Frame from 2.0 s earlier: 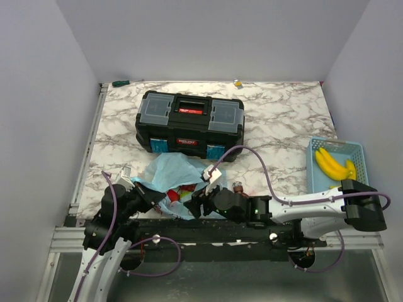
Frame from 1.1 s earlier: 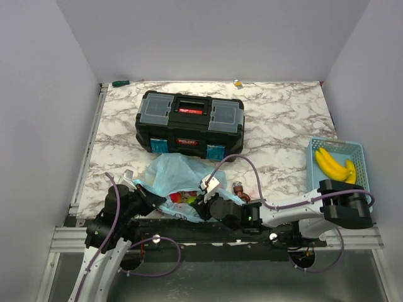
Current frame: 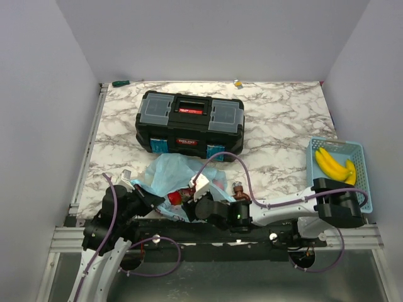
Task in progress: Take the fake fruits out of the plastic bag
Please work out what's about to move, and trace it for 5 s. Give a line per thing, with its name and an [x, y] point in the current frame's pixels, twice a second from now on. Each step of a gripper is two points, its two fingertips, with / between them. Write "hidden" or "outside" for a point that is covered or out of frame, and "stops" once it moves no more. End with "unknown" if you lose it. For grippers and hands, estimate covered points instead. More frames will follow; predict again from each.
light blue plastic bag: [183, 187] [181, 187] [180, 187] [181, 187] [179, 186] [178, 184] [179, 183] [182, 181] [184, 182] [185, 180] [187, 177]
red pomegranate: [175, 198] [174, 199] [173, 201] hidden [178, 179] [175, 175] [161, 185] [156, 173] [153, 156] hidden hidden
bunch of red grapes: [186, 193] hidden hidden hidden hidden [192, 186] hidden [188, 186] [188, 186] [188, 184] [188, 183]
robot's left gripper: [163, 198]/[163, 198] [162, 199]/[162, 199] [161, 199]/[161, 199] [161, 199]/[161, 198] [161, 198]/[161, 197] [162, 195]/[162, 195] [161, 188]/[162, 188] [165, 189]/[165, 189] [165, 189]/[166, 189] [159, 187]/[159, 187] [155, 185]/[155, 185]
robot's right gripper: [182, 205]/[193, 197] [171, 202]/[185, 190] [164, 203]/[179, 189] [167, 197]/[179, 186] [169, 182]/[182, 172] [170, 177]/[183, 167] [157, 203]/[162, 190] [156, 176]/[151, 170] [157, 149]/[160, 145] [251, 106]/[268, 111] [309, 143]/[321, 156]

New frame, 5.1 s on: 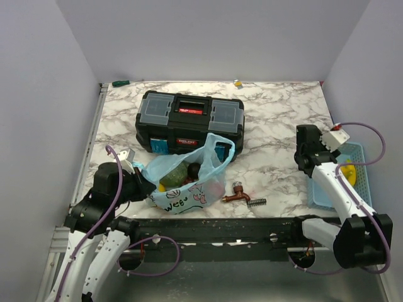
light blue plastic bag: [187, 177] [186, 178] [185, 180] [185, 180] [185, 183] [179, 186] [179, 186] [180, 186] [181, 187] [183, 188] [183, 191]
robot's left gripper: [155, 186]/[155, 186] [153, 190]/[153, 190] [153, 191]/[153, 191] [154, 191]/[154, 191] [159, 190]/[159, 190] [161, 191]/[161, 191] [163, 194]/[163, 194] [163, 193]/[163, 193] [164, 196]/[164, 196] [164, 197]/[164, 197] [164, 206]/[164, 206]
robot's right gripper: [311, 146]/[322, 159] [320, 150]/[329, 164] [326, 161]/[334, 175] [321, 152]/[335, 171] [239, 123]/[261, 127] [178, 195]/[192, 174] [176, 186]/[195, 168] [168, 182]/[184, 160] [177, 192]/[185, 186] [174, 201]/[185, 191] [179, 214]/[195, 200]

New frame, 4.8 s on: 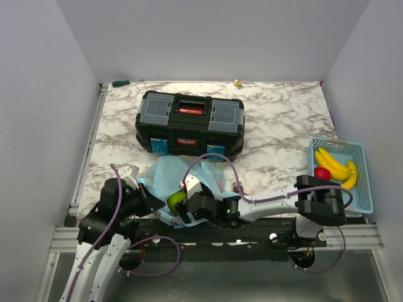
red pomegranate: [322, 175] [322, 175] [322, 175] [322, 175] [322, 175] [322, 175] [322, 175] hidden [322, 177] [321, 179] [319, 187]
green apple: [177, 201] [176, 202] hidden hidden [174, 190] [169, 182] [204, 149] [289, 116] hidden hidden hidden
robot's right gripper: [180, 213]/[196, 198] [177, 211]/[193, 196] [167, 207]/[180, 195] [169, 204]/[181, 192] [171, 196]/[184, 183] [166, 186]/[178, 173] [195, 146]/[213, 140] [296, 118]/[311, 128] [334, 155]/[343, 169] [336, 159]/[343, 173] [330, 155]/[340, 170]

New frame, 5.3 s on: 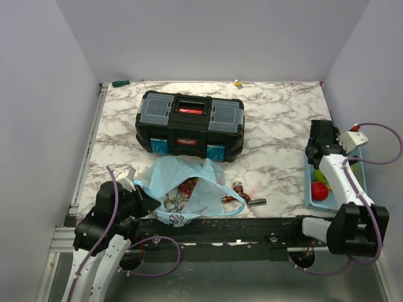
robot's right gripper: [330, 148]/[343, 167] [291, 129]/[308, 146] [245, 142]/[264, 146] [198, 171]/[217, 162] [162, 210]/[175, 194] [182, 202]/[191, 195] [180, 192]/[188, 187] [178, 187]/[187, 181] [183, 188]/[195, 181] [182, 186]/[194, 178] [186, 183]/[187, 182]

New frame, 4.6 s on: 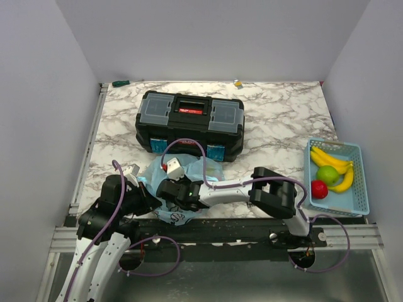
bunch of red grapes: hidden hidden hidden [172, 191] [165, 192] [162, 183] [196, 166] [254, 144] [295, 159] hidden [330, 189]
robot's right gripper: [182, 186]/[193, 179] [185, 184]/[187, 183] [179, 191]/[180, 190] [176, 191]/[178, 189] [164, 190]/[166, 189] [151, 185]/[153, 184] [188, 150]/[190, 148] [262, 128]/[264, 129] [308, 139]/[310, 140] [341, 165]/[342, 167] [350, 177]/[351, 181]

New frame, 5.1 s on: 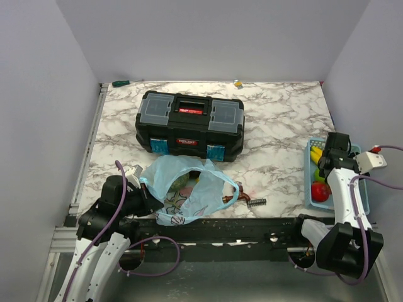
light blue plastic bag: [188, 189] [188, 189] [188, 189] [188, 188] [182, 188] [179, 189] [180, 189] [183, 190] [185, 191] stops
green apple: [323, 176] [319, 169] [319, 169] hidden hidden [319, 169] stops
robot's left gripper: [163, 204]/[163, 204] [163, 204]/[163, 204] [163, 204]/[163, 204] [161, 200]/[161, 200] [156, 199]/[156, 199] [151, 203]/[151, 203] [156, 201]/[156, 201] [162, 206]/[162, 206] [162, 211]/[162, 211] stops
robot's right gripper: [349, 174]/[352, 183] [338, 159]/[346, 174] [312, 123]/[320, 134] [261, 118]/[270, 122] [184, 172]/[194, 164] [173, 206]/[180, 196] [180, 199]/[188, 192] [172, 199]/[178, 194] [179, 193]/[185, 189] [214, 193]/[222, 189] [204, 197]/[215, 190]

